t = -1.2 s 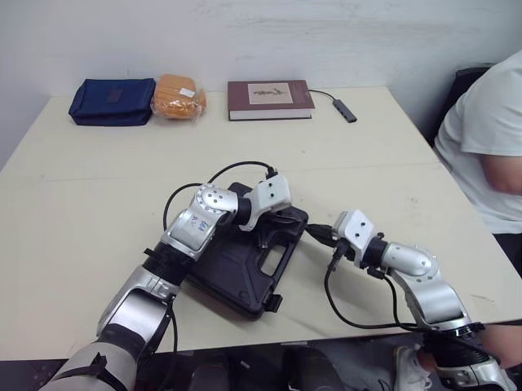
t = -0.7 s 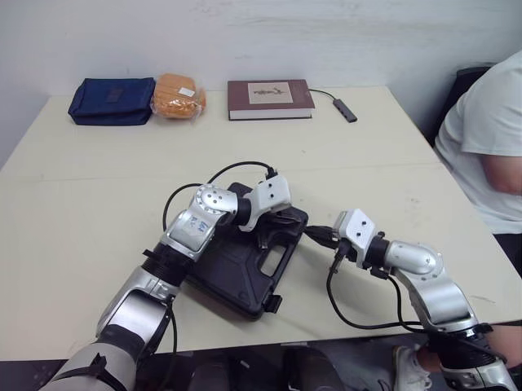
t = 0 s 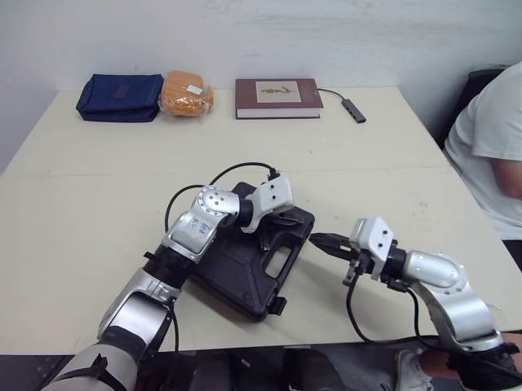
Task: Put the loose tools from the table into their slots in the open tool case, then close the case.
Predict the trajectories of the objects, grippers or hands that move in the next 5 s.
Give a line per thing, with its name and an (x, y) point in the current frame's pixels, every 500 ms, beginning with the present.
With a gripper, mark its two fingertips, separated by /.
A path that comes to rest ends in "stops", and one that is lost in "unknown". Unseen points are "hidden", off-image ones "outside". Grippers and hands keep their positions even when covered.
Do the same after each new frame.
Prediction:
black plastic tool case: (245, 248) (248, 248) (248, 249) (256, 246) (257, 245) (257, 244) (255, 245) (249, 245) (243, 246) stops
left gripper: (303, 220)/(302, 223) (305, 221)/(303, 224) (303, 221)/(302, 224) (275, 224)/(273, 228) (270, 263)/(269, 266) (269, 286)/(268, 290) stops
right gripper: (309, 235)/(309, 239) (313, 226)/(313, 230) (311, 226)/(311, 230) (341, 244)/(340, 248) (320, 279)/(319, 283) (303, 303)/(302, 308) (292, 306)/(291, 311) (283, 301)/(282, 305) (274, 295)/(273, 299) (269, 297)/(268, 301) (272, 303)/(271, 307)

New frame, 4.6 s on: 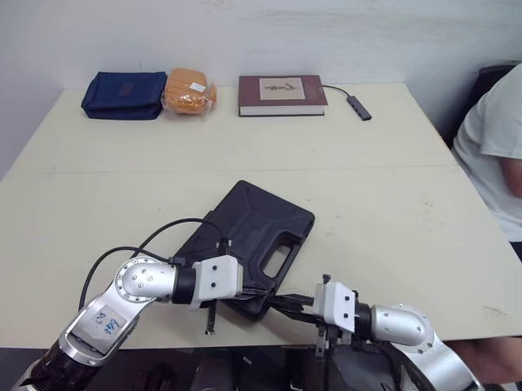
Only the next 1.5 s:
left gripper: (268, 290)/(268, 293) (268, 290)/(268, 293) (258, 272)/(257, 275) (191, 224)/(197, 235)
right gripper: (268, 298)/(268, 302) (273, 304)/(272, 309) (288, 288)/(287, 292) (358, 246)/(356, 251)

